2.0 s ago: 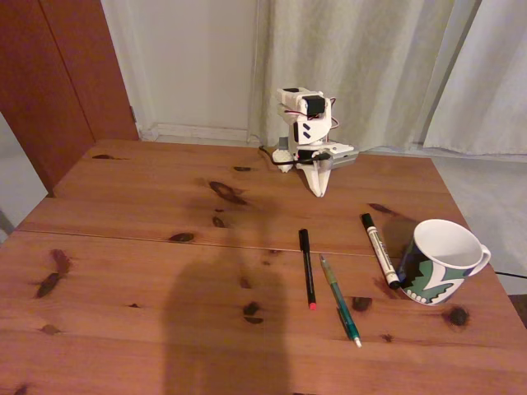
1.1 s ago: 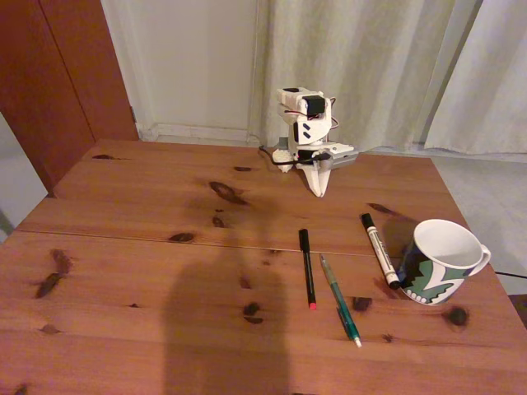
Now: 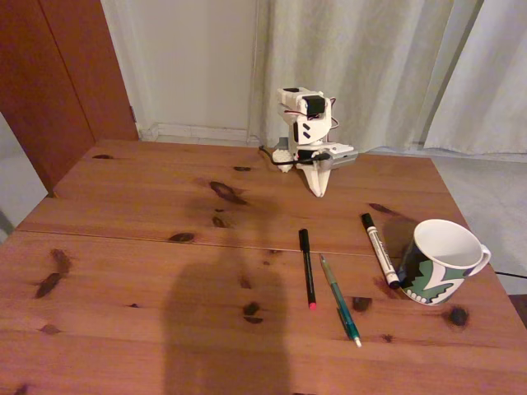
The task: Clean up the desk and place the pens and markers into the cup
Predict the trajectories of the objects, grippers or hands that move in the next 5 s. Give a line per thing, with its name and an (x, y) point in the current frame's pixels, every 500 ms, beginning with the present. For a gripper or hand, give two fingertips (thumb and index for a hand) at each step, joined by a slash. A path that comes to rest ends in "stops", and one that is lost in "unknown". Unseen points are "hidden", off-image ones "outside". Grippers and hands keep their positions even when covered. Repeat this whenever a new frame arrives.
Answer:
gripper: (317, 196)/(317, 196) (309, 197)/(308, 197) (309, 198)/(309, 198) (310, 189)/(310, 189) (316, 189)/(315, 189) (318, 234)/(318, 234) (312, 253)/(312, 253) (312, 256)/(302, 254) (311, 254)/(301, 253) (309, 252)/(304, 251) (310, 257)/(306, 256)

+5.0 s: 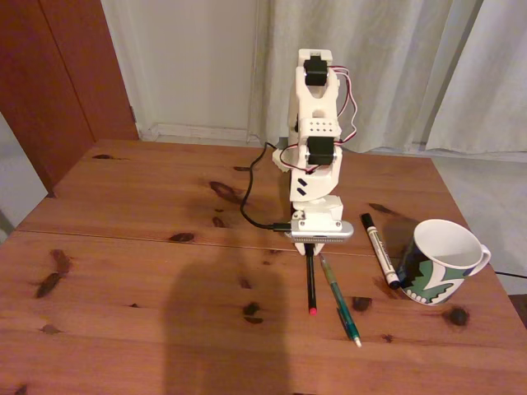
black pen with red end: (310, 274) (313, 261) (325, 224) (368, 173) (412, 147) (420, 179) (455, 181) (469, 198) (479, 207) (471, 223) (458, 236)
gripper: (310, 257)/(306, 256) (315, 266)/(311, 265) (327, 222)/(322, 222) (376, 181)/(371, 183) (412, 165)/(407, 167) (419, 193)/(414, 196) (448, 198)/(443, 201) (460, 211)/(455, 214) (473, 216)/(468, 219) (461, 233)/(456, 236) (455, 237)/(450, 240)

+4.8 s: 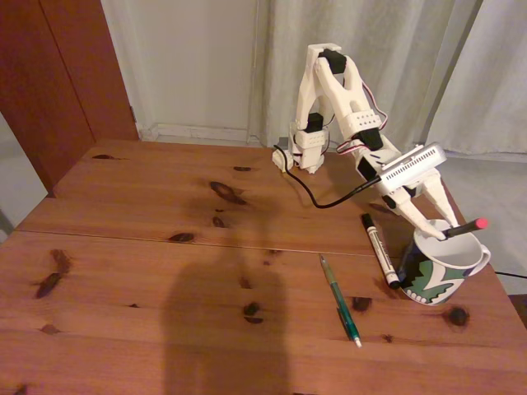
black pen with red end: (462, 230) (452, 246) (442, 262) stops
translucent green pen: (341, 302) (341, 302) (341, 302) (341, 302) (341, 302) (341, 302) (341, 301) (342, 302) (355, 265) (380, 211) (413, 170)
gripper: (454, 237)/(449, 240) (452, 239)/(441, 245) (436, 245)/(424, 250) (382, 260)/(370, 261) (352, 271)/(341, 272) (346, 284)/(336, 284) (339, 289)/(329, 289) (338, 288)/(335, 288) (364, 266)/(360, 266) (374, 210)/(370, 211) (411, 179)/(407, 181)

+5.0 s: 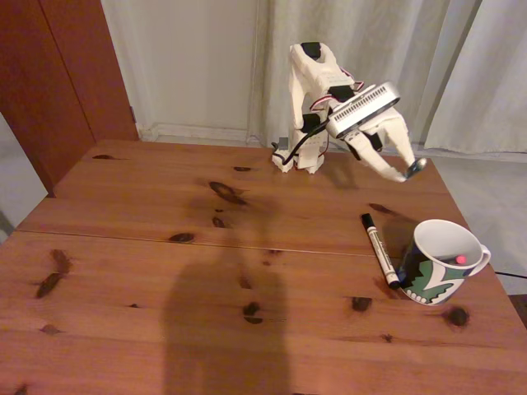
translucent green pen: (413, 170) (427, 178) (437, 210) (455, 202) (464, 199) (457, 205) (454, 221) (456, 238) (449, 256) (433, 270) (454, 356)
gripper: (411, 179)/(407, 181) (425, 184)/(421, 186) (434, 213)/(430, 215) (449, 214)/(445, 217) (451, 211)/(447, 213) (452, 211)/(448, 213) (454, 221)/(450, 224) (455, 243)/(451, 245) (449, 249)/(446, 251) (443, 253)/(433, 259) (441, 247)/(432, 253)

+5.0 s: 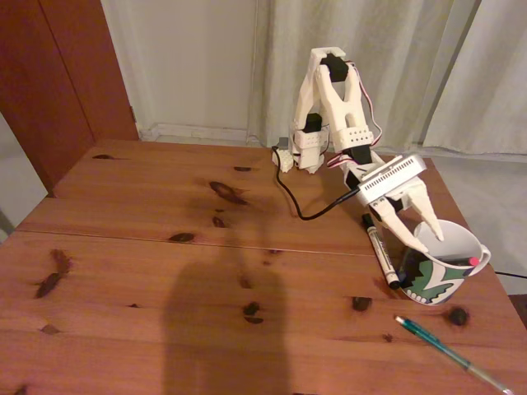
translucent green pen: (454, 356) (448, 359) (445, 360) (445, 360) (445, 360) (445, 360) (388, 334) (320, 275) (289, 229) (295, 229) (295, 229)
white marker with black cap: (380, 251) (380, 251) (380, 251) (380, 251) (380, 251) (380, 251) (380, 251) (381, 251) (376, 250) (352, 248) (342, 248)
human hand: outside outside outside outside outside outside (370, 347)/(363, 323) (351, 298)/(357, 277) (329, 244)/(349, 226) (334, 262)/(344, 237) (352, 290)/(347, 257)
gripper: (441, 247)/(432, 253) (400, 253)/(399, 253) (354, 226)/(354, 226) (309, 216)/(309, 216) (295, 205)/(295, 205) (296, 198)/(296, 198) stops

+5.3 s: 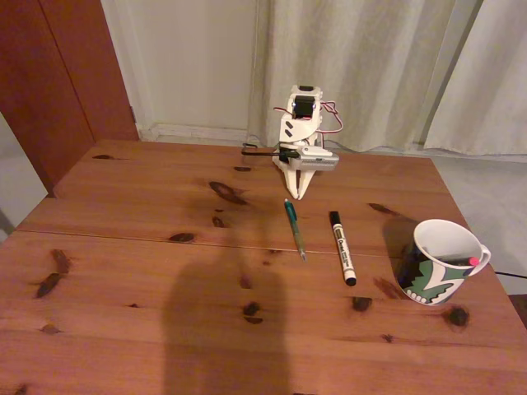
translucent green pen: (295, 229) (295, 229) (295, 229) (295, 229) (295, 229) (295, 229) (295, 229) (295, 228) (295, 227) (298, 216) (301, 202)
gripper: (296, 198)/(296, 198) (296, 198)/(296, 198) (297, 195)/(297, 195) (302, 190)/(302, 190) (300, 212)/(300, 212) (299, 227)/(295, 227) (297, 229)/(284, 229) (297, 228)/(285, 228) (297, 232)/(294, 232) (300, 222)/(297, 222) (304, 224)/(300, 224)

